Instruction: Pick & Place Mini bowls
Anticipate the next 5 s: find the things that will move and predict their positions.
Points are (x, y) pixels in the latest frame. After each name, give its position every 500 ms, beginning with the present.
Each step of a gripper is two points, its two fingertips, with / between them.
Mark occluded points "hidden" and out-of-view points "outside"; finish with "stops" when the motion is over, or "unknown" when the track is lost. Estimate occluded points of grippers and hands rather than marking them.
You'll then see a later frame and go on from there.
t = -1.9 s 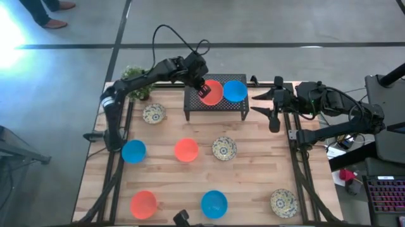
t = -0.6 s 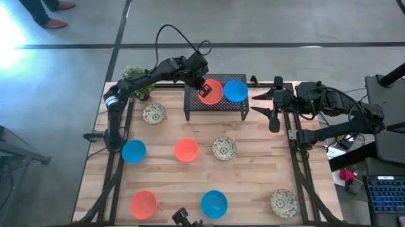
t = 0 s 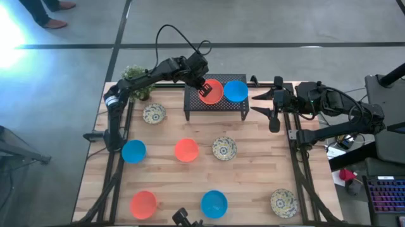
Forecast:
robot's left gripper: (203, 83)/(203, 83) (203, 83)/(203, 83) (202, 82)/(204, 84) (194, 85)/(195, 87) (190, 95)/(190, 95) (196, 95)/(196, 95) (200, 94)/(200, 94) (196, 93)/(196, 93) (192, 99)/(192, 99) (175, 107)/(175, 107) (171, 106)/(171, 106)

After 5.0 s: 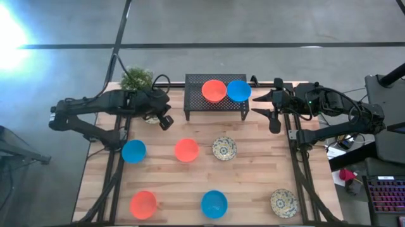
robot's left gripper: (171, 106)/(171, 106) (171, 107)/(171, 107) (171, 107)/(171, 107) (171, 107)/(171, 107) (171, 107)/(171, 107) (163, 110)/(163, 110) (158, 110)/(159, 111) (158, 113)/(161, 115) (159, 116)/(162, 118) stops

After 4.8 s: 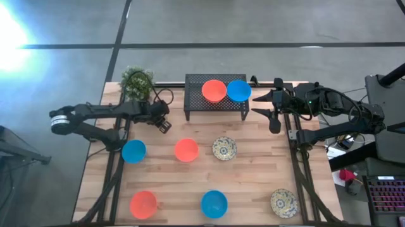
robot's left gripper: (160, 117)/(163, 119) (160, 117)/(163, 119) (160, 118)/(162, 121) (158, 121)/(160, 123) (158, 121)/(159, 121) (161, 122)/(161, 122) (167, 122)/(167, 122) (167, 123)/(167, 123) (169, 119)/(169, 119) (173, 111)/(173, 111) (183, 102)/(183, 102)

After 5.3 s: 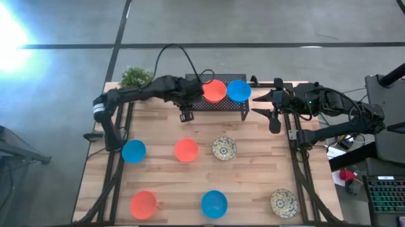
robot's left gripper: (189, 104)/(189, 104) (193, 104)/(193, 104) (193, 104)/(193, 104) (193, 105)/(193, 105) (193, 104)/(194, 106) (195, 104)/(195, 105) (195, 103)/(195, 105) (196, 102)/(196, 104) (197, 101)/(197, 104) (197, 102)/(198, 105) (200, 99)/(201, 102)

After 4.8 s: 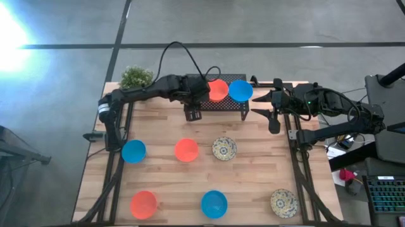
robot's left gripper: (198, 101)/(199, 104) (201, 96)/(201, 99) (199, 106)/(199, 106) (193, 114)/(193, 114) (187, 116)/(187, 116) (183, 116)/(183, 116) (181, 117)/(181, 117) (182, 122)/(182, 122) stops
robot's right gripper: (251, 109)/(252, 102) (251, 109)/(252, 102) (251, 110)/(252, 102) (254, 117)/(255, 110) (265, 137)/(265, 130) (245, 142)/(247, 137) (234, 140)/(236, 135) (234, 140)/(236, 135) (241, 145)/(242, 140) (236, 150)/(236, 146) (229, 149)/(229, 145)

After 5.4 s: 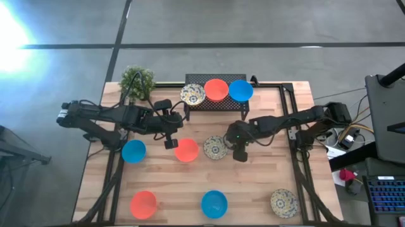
robot's left gripper: (182, 123)/(182, 123) (185, 125)/(185, 125) (188, 124)/(188, 127) (190, 126)/(192, 131) (196, 131)/(198, 137) (201, 135)/(205, 138) (202, 137)/(206, 139) (204, 139)/(208, 142) (206, 140)/(209, 142) stops
robot's right gripper: (230, 148)/(230, 144) (237, 139)/(237, 134) (241, 136)/(241, 132) stops

